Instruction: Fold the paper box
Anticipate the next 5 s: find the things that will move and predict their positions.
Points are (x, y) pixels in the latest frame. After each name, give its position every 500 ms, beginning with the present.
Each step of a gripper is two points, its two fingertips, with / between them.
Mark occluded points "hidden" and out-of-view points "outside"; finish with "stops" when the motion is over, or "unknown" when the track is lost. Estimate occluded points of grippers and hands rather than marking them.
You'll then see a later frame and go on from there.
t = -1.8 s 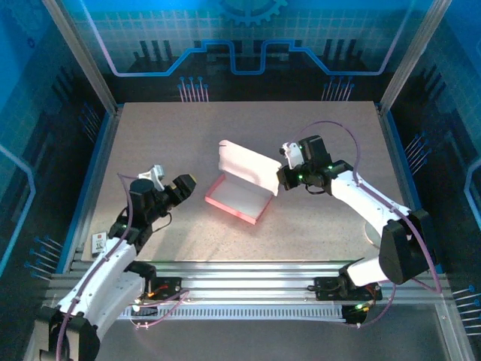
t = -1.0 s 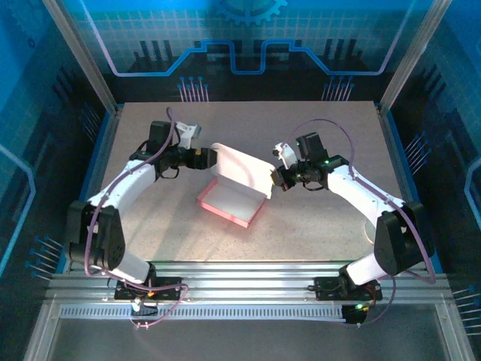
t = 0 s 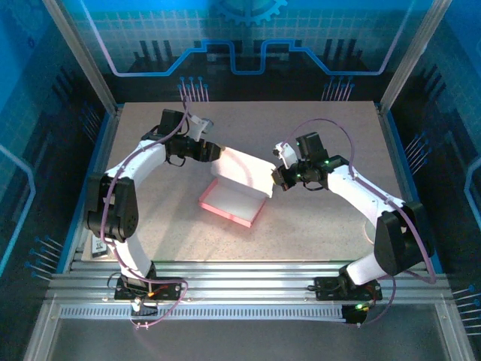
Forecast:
pink paper box: (239, 186) (243, 187) (248, 189) (253, 191) (253, 191) (254, 191) (255, 197) (256, 207) (255, 214) stops
robot's left gripper: (213, 150)/(221, 153) (217, 152)/(222, 154) (220, 162)/(223, 163) (222, 171)/(224, 171) (223, 170)/(225, 170) (225, 170)/(228, 170) (226, 178)/(229, 178) (225, 191)/(228, 192) (225, 205)/(228, 206) (222, 211)/(225, 212) (218, 218)/(225, 219)
robot's right gripper: (273, 177)/(273, 177) (274, 174)/(276, 173) (276, 173)/(279, 172) (279, 173)/(282, 173) (281, 170)/(282, 170) (280, 167)/(281, 167) (283, 177)/(284, 177) (281, 184)/(283, 184) (281, 196)/(284, 196) (281, 206)/(285, 206) (279, 215)/(287, 215)

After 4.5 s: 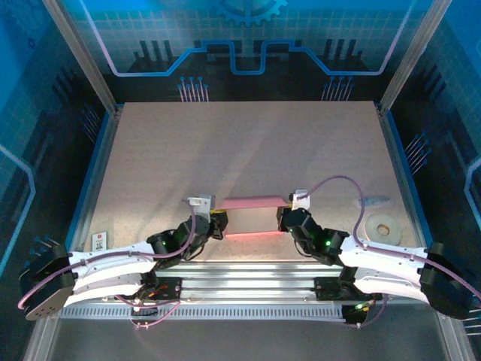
robot's left gripper: (222, 211)/(225, 211) (219, 217)/(225, 218) (213, 221)/(223, 225) (212, 190)/(225, 190) (231, 201)/(242, 200) (231, 217)/(242, 216) (234, 222)/(245, 221) (233, 225)/(244, 225) (232, 220)/(244, 219) (224, 202)/(246, 201) (211, 219)/(233, 217)
robot's right gripper: (281, 205)/(285, 205) (279, 215)/(287, 214) (283, 213)/(295, 210) (278, 187)/(291, 186) (260, 198)/(271, 199) (261, 214)/(272, 215) (259, 220)/(270, 221) (259, 221)/(269, 223) (256, 216)/(268, 217) (264, 190)/(286, 190) (272, 210)/(294, 210)

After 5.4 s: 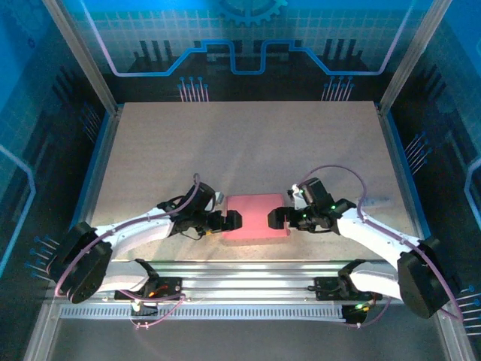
pink paper box: (256, 217) (255, 217) (256, 210) (256, 206) (258, 216) (259, 217) stops
robot's left gripper: (218, 228)/(240, 225) (224, 228)/(245, 223) (226, 226)/(245, 221) (224, 209)/(244, 201) (225, 209)/(245, 199) (226, 210)/(245, 200) (225, 212)/(245, 202) (217, 207)/(237, 205) (220, 206)/(230, 208) (224, 207)/(229, 209) (226, 209)/(230, 209)
robot's right gripper: (270, 222)/(291, 223) (265, 223)/(286, 224) (266, 220)/(286, 221) (269, 203)/(288, 206) (272, 200)/(291, 206) (273, 204)/(292, 211) (274, 207)/(294, 214) (282, 204)/(298, 204) (291, 209)/(299, 208) (291, 210)/(296, 210) (291, 210)/(294, 210)

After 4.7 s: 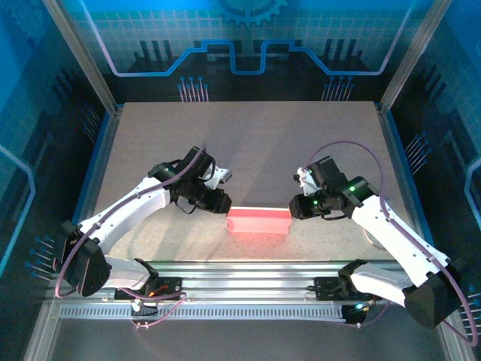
robot's left gripper: (225, 208)/(229, 209) (227, 208)/(230, 209) (227, 209)/(230, 209) (227, 211)/(229, 211) (228, 219)/(230, 219) (224, 217)/(231, 218) (231, 210)/(237, 211) (234, 214)/(240, 214) (234, 215)/(239, 215) (236, 214)/(243, 215) (225, 195)/(246, 199)
robot's right gripper: (291, 211)/(295, 210) (291, 210)/(294, 210) (292, 210)/(294, 210) (293, 211)/(294, 211) (294, 215)/(294, 215) (291, 210)/(295, 209) (286, 204)/(289, 204) (286, 212)/(287, 212) (287, 215)/(287, 215) (282, 209)/(289, 208) (262, 205)/(279, 188)

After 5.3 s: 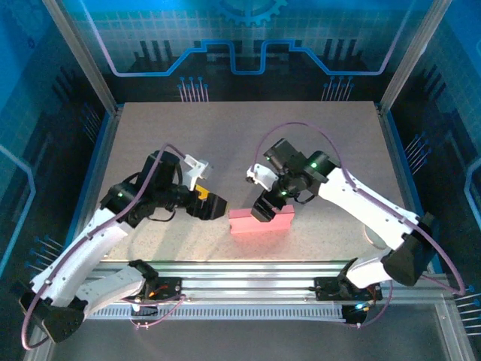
robot's left gripper: (209, 194)/(228, 205) (206, 203)/(224, 215) (208, 199)/(225, 211) stops
robot's right gripper: (256, 214)/(268, 195) (256, 213)/(262, 204) (253, 209)/(254, 209) (253, 210)/(253, 210) (252, 213)/(252, 212) (240, 202)/(254, 188) (247, 220)/(257, 201) (246, 222)/(254, 207) (247, 222)/(253, 209) (245, 219)/(250, 210) (244, 212)/(249, 206)

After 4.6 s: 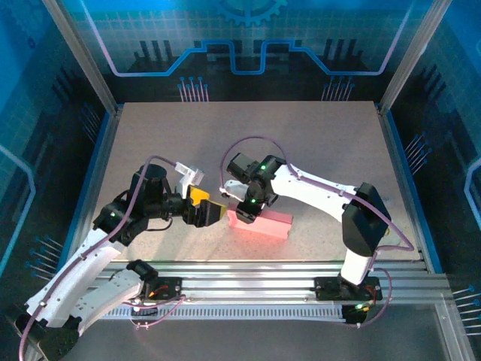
pink paper box: (259, 220) (256, 215) (253, 211) (247, 208) (247, 208) (250, 211) (251, 213) stops
robot's left gripper: (209, 196)/(225, 208) (209, 197)/(225, 209) (209, 196)/(225, 209) (209, 196)/(225, 209) (210, 197)/(225, 208) (210, 197)/(226, 208) (211, 197)/(227, 208) (206, 193)/(225, 201) (199, 185)/(223, 187) (169, 183)/(194, 179) (153, 177)/(179, 175)
robot's right gripper: (245, 219)/(250, 210) (247, 207)/(253, 203) (252, 193)/(258, 194) (251, 190)/(258, 193) (253, 192)/(261, 196) (256, 194)/(267, 199) (263, 197)/(276, 202) (269, 178)/(292, 180) (286, 178)/(312, 174) (295, 186)/(322, 182) (295, 186)/(322, 183)

